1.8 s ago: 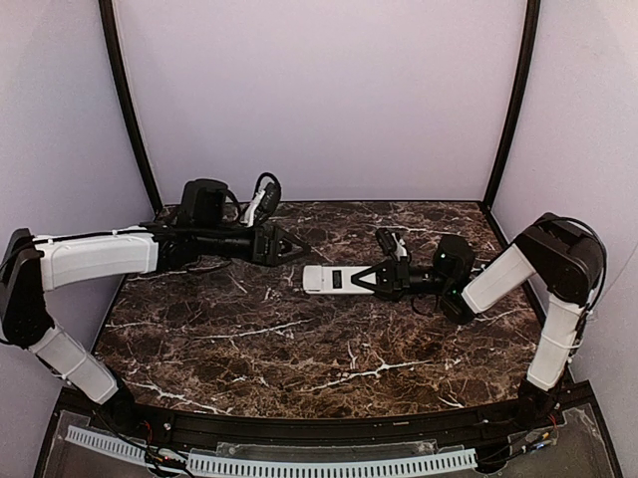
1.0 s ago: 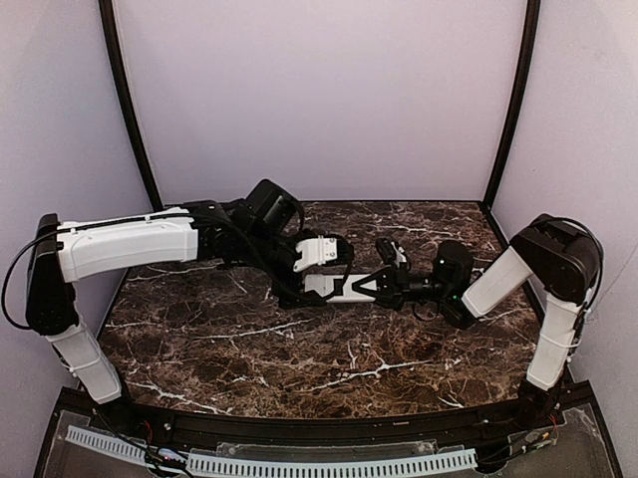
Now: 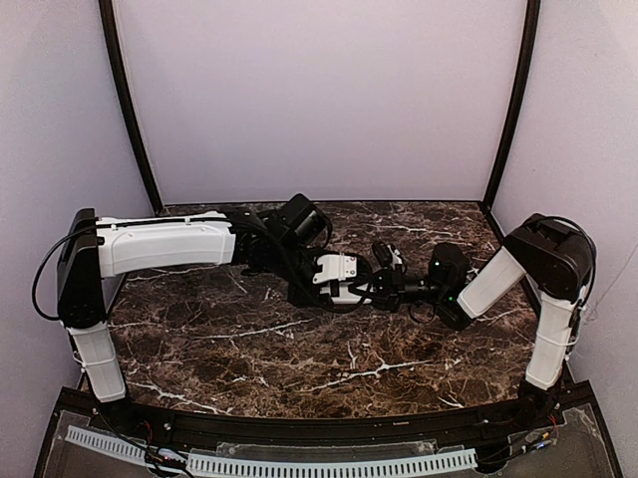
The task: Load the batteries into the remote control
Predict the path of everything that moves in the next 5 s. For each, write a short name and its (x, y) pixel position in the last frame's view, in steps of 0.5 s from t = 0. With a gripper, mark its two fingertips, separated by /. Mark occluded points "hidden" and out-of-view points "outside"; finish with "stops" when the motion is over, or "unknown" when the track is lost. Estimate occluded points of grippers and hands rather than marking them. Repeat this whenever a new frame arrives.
white remote control: (338, 292) (333, 311) (326, 327) (323, 333) stops
white battery cover: hidden hidden hidden hidden hidden (281, 341) (281, 341) (282, 339) (282, 338) (281, 338) (289, 330)
robot's left gripper: (333, 281)/(332, 307) (329, 297)/(328, 321) (318, 322)/(319, 345) (316, 326)/(320, 348) (317, 327)/(321, 350) (317, 325)/(322, 351) (287, 291)/(290, 325) (278, 322)/(273, 350) (284, 328)/(278, 354) (283, 332)/(279, 351) (282, 324)/(283, 343)
robot's right gripper: (349, 290)/(349, 293) (376, 266)/(375, 277) (381, 268)/(385, 275) (381, 270)/(385, 276) (381, 270)/(385, 277) (381, 273)/(385, 280) (376, 271)/(381, 274) (371, 291)/(376, 295) (370, 294)/(372, 298) (363, 290)/(364, 292) (350, 306)/(350, 306)

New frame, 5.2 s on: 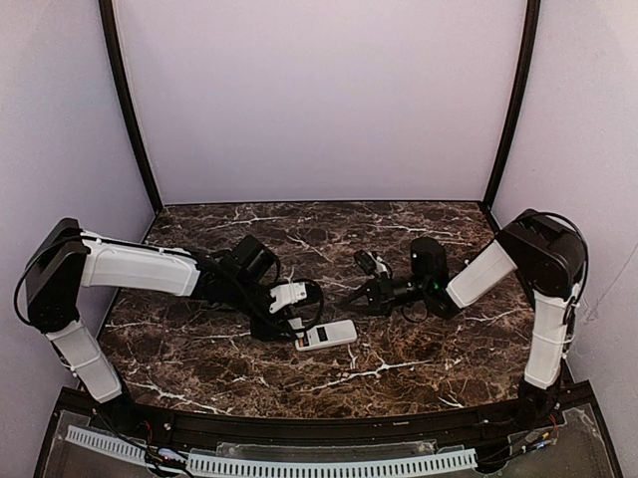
white battery cover: (294, 325) (300, 327) (303, 331) (303, 334) (299, 335) (292, 340) (289, 338) (289, 338) (290, 338) (290, 338) (292, 328)
robot's left gripper: (292, 320)/(295, 338) (297, 324)/(302, 342) (300, 328)/(304, 347) (300, 327)/(304, 346) (296, 325)/(299, 345) (299, 321)/(300, 342) (285, 318)/(286, 349) (288, 323)/(287, 351) (285, 328)/(284, 358) (289, 328)/(287, 352) (293, 328)/(291, 346)
robot's right gripper: (341, 307)/(341, 307) (324, 313)/(324, 313) (320, 325)/(320, 325) (320, 326)/(320, 326) (322, 326)/(322, 326) (333, 310)/(336, 313) (352, 338)/(357, 341) (355, 331)/(362, 335) (357, 329)/(366, 333) (354, 333)/(363, 337) (349, 331)/(356, 334)

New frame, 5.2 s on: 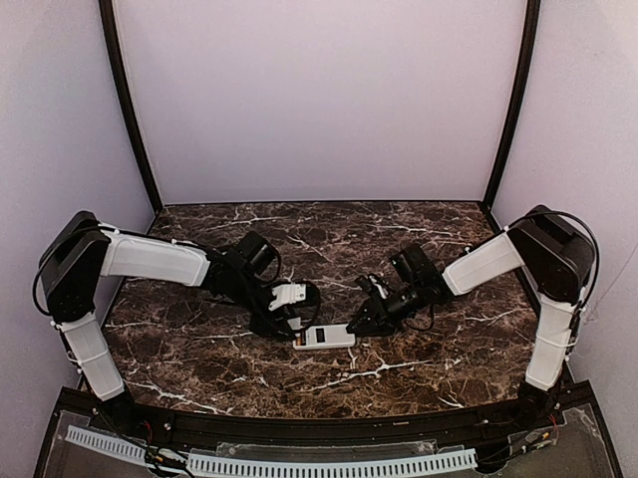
white battery cover: (293, 324) (300, 331) (301, 333) (303, 334) (304, 335) (304, 336) (304, 336) (304, 336) (304, 336) (304, 337) hidden
robot's left gripper: (295, 320)/(294, 338) (301, 321)/(300, 339) (299, 326)/(299, 343) (300, 328)/(300, 345) (301, 328)/(301, 346) (301, 330)/(301, 348) (300, 329)/(301, 347) (300, 329)/(302, 347) stops

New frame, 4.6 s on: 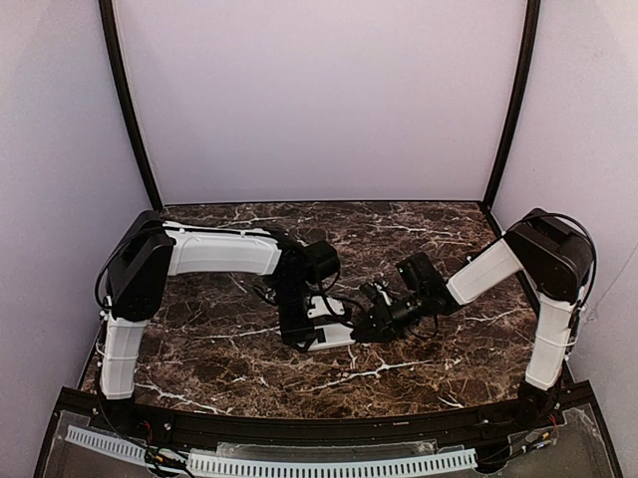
robot's left gripper: (301, 331)/(304, 352) (300, 324)/(306, 352) (308, 306)/(316, 342) (264, 270)/(291, 296) (265, 282)/(288, 288) (282, 311)/(298, 315) (290, 322)/(302, 326) (292, 327)/(301, 330) (296, 330)/(301, 331) (292, 335)/(302, 338) (292, 333)/(304, 337)
robot's right gripper: (352, 337)/(355, 339) (351, 338)/(355, 340) (352, 339)/(355, 342) (353, 343)/(356, 345) (351, 348)/(355, 351) (350, 352)/(357, 357) (351, 349)/(357, 353) (351, 349)/(357, 353) (351, 349)/(356, 353) (351, 350)/(355, 353) (352, 329)/(359, 331)

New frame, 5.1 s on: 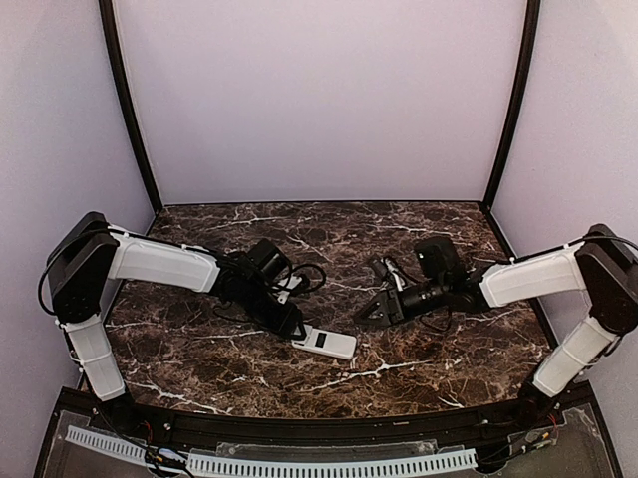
robot's left gripper: (292, 333)/(305, 337) (286, 319)/(302, 321) (281, 326)/(297, 323) (283, 324)/(297, 322) (284, 324)/(298, 321) (284, 326)/(298, 322) (284, 327)/(297, 323) (286, 329)/(297, 326) (294, 328)/(305, 326) stops
robot's right gripper: (355, 320)/(362, 319) (343, 319)/(351, 305) (314, 339)/(319, 314) (307, 349)/(312, 319) (302, 347)/(308, 318) (300, 346)/(306, 320) (300, 345)/(305, 322) (300, 345)/(305, 322) (300, 345)/(305, 322) (300, 345)/(306, 322) (303, 349)/(310, 323)

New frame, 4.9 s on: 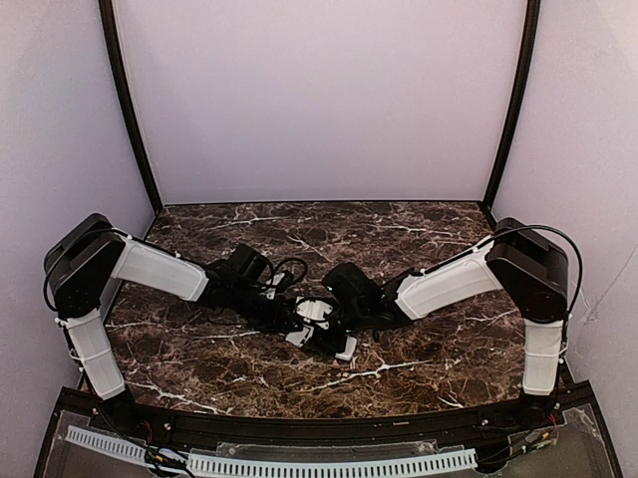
white battery cover: (297, 337) (299, 334) (301, 330) (301, 328) (301, 327) (302, 324) stops
robot's left gripper: (295, 330)/(302, 329) (297, 326)/(301, 325) (300, 320)/(302, 320) (300, 319)/(302, 319) (300, 320)/(302, 319) (301, 318)/(304, 318) (300, 318)/(307, 317) (292, 315)/(305, 313) (284, 316)/(296, 313) (286, 316)/(296, 314) (294, 318)/(301, 317)
robot's right gripper: (303, 349)/(310, 323) (304, 349)/(310, 325) (305, 346)/(312, 323) (305, 342)/(313, 323) (305, 339)/(314, 322) (304, 335)/(316, 319) (302, 335)/(317, 316) (301, 340)/(321, 316) (307, 334)/(324, 311) (312, 343)/(326, 319) (315, 342)/(327, 319)

